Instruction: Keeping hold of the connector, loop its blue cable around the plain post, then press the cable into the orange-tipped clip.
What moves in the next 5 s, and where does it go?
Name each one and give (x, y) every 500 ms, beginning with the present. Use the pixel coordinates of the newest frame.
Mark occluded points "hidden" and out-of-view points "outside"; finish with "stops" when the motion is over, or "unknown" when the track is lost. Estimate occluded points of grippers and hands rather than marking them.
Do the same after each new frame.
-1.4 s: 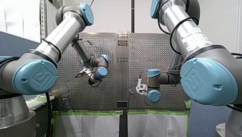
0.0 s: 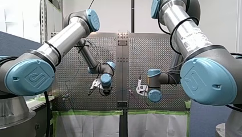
blue cable: (101, 87) (102, 88) (104, 88) (105, 89) (106, 89) stops
robot's left gripper: (108, 92) (115, 93) (117, 92) (117, 93) (122, 93) (121, 92) (120, 91) (123, 90) (121, 92) stops

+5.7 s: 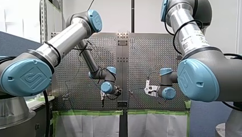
robot's left gripper: (120, 93) (120, 94) (121, 92) (121, 91) (122, 92) (122, 95) (122, 93) (122, 91) (121, 87) (120, 86) (119, 86)
robot's right gripper: (154, 90) (156, 92) (160, 93) (162, 91) (162, 96) (162, 96) (162, 94) (163, 91) (163, 87) stops

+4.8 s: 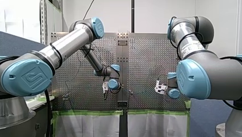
robot's left gripper: (119, 86) (119, 87) (117, 90) (116, 86) (117, 87) (117, 95) (113, 101) (116, 99) (125, 96) (128, 95) (125, 94)
robot's right gripper: (164, 87) (164, 86) (164, 87) (162, 92) (158, 93) (157, 94) (155, 95) (154, 95) (154, 95) (152, 96) (152, 96)

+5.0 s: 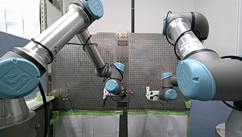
robot's left gripper: (125, 94) (127, 95) (129, 95) (129, 97) (129, 96) (129, 96) (127, 98) (125, 99) (124, 99) (123, 93) (122, 84)
robot's right gripper: (152, 96) (153, 97) (153, 97) (153, 97) (153, 97) (153, 97) (153, 97) (154, 98) (154, 100) (154, 100) (154, 103)

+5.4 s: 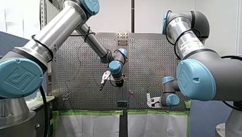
blue cable: (110, 93) (110, 93) (110, 93) (110, 93) (110, 93) (110, 93) (110, 93) (110, 93) (109, 94) (109, 96) (109, 98)
robot's left gripper: (121, 85) (122, 85) (123, 83) (121, 89) (122, 95) (122, 93) (120, 96) (121, 100) (123, 101) (126, 107) (127, 112)

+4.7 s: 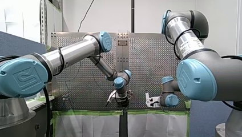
robot's left gripper: (126, 107) (127, 112) (127, 112) (125, 114) (123, 105) (122, 104) (127, 104) (129, 101) (127, 99) (126, 97) (126, 94)
robot's right gripper: (153, 102) (153, 102) (153, 102) (153, 102) (154, 102) (155, 101) (156, 100) (156, 99) (156, 97) (156, 96) (156, 95)

